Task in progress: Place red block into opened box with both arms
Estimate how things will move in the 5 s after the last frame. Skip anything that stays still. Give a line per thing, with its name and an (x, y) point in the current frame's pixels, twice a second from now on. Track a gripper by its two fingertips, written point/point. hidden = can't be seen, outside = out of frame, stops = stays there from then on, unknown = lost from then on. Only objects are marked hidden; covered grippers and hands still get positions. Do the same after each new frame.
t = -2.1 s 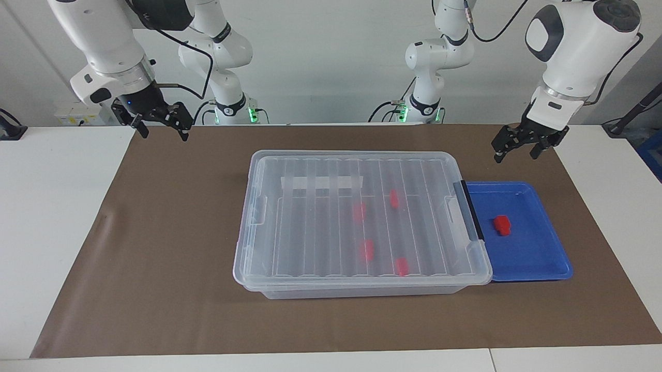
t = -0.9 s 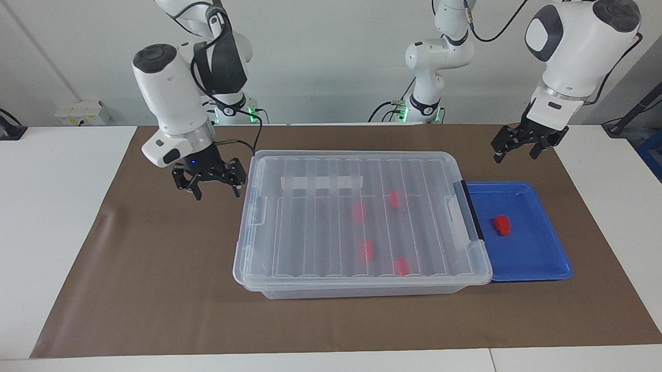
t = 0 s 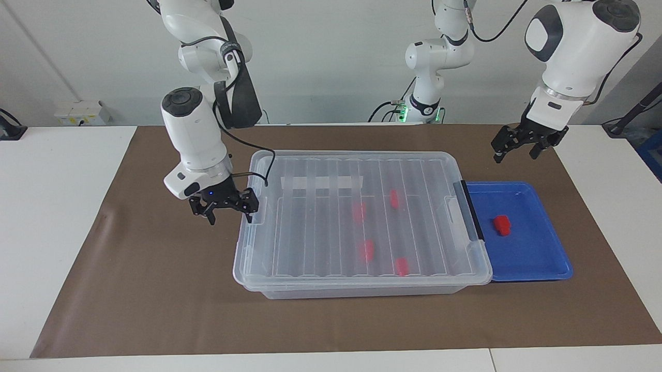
clear plastic box lid: (358, 217) (339, 217) (312, 217) (279, 216) (260, 215) stops
robot's left gripper: (499, 160)/(532, 156) (499, 160)/(532, 156) (499, 160)/(532, 156) (499, 160)/(532, 156) (499, 160)/(533, 156) (503, 188)/(531, 183) (499, 206)/(525, 201) (496, 219)/(521, 215) (492, 222)/(517, 218) (497, 224)/(506, 222) (502, 219)/(511, 218)
robot's right gripper: (214, 222)/(249, 221) (194, 224)/(228, 224) (170, 222)/(204, 224) (136, 218)/(171, 221) (118, 213)/(154, 217) (121, 205)/(158, 208) (121, 160)/(159, 165) (136, 141)/(171, 147) (139, 141)/(174, 147) stops

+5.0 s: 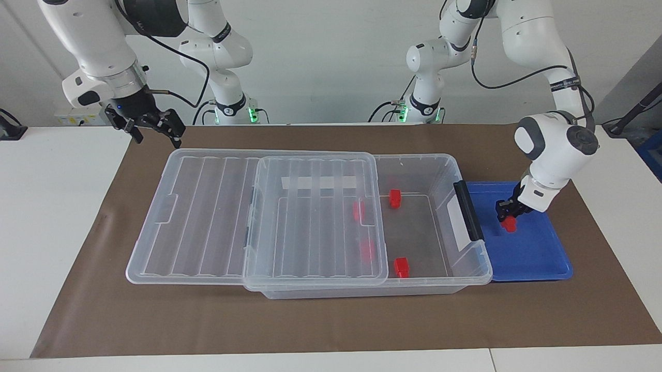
red block: (508, 222) (506, 208) (492, 195) (460, 208) (426, 217) (416, 232) stops
robot's left gripper: (502, 219)/(511, 218) (516, 191)/(526, 188) (483, 190)/(491, 185) (454, 207)/(461, 201) (418, 216)/(426, 211) (409, 232)/(417, 228) (407, 234)/(422, 228) (409, 230)/(433, 219) (428, 208)/(453, 194) (447, 195)/(473, 180) (488, 166)/(519, 154)
robot's right gripper: (141, 141)/(177, 145) (143, 140)/(179, 144) (141, 140)/(177, 143) (140, 140)/(176, 143) (140, 140)/(176, 143) (140, 140)/(176, 143) (140, 140)/(176, 143) (145, 149)/(157, 149) (124, 176)/(124, 176) (122, 219)/(122, 219) (135, 234)/(136, 234)

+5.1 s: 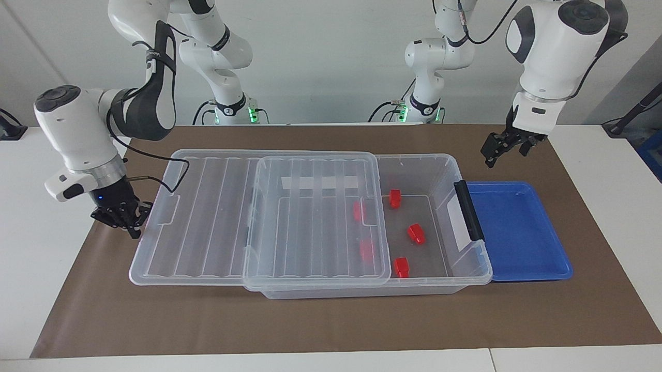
clear plastic box lid: (263, 216) (280, 216) (313, 216) (339, 216) (349, 216) (354, 216) stops
robot's left gripper: (493, 164)/(524, 153) (507, 157)/(541, 149) (514, 153)/(547, 146) (513, 153)/(546, 146) (513, 153)/(546, 146) (512, 153)/(546, 146) (512, 153)/(546, 146) (512, 152)/(546, 146) (510, 152)/(544, 146) (505, 153)/(537, 147) (504, 153)/(536, 147)
robot's right gripper: (137, 236)/(137, 236) (159, 240)/(159, 240) (194, 240)/(194, 239) (221, 236)/(222, 236) (232, 234)/(232, 234) (236, 233)/(237, 233) (237, 232)/(237, 232) (218, 232)/(231, 229) (173, 194)/(210, 193) (145, 139)/(181, 142) (141, 132)/(177, 135)

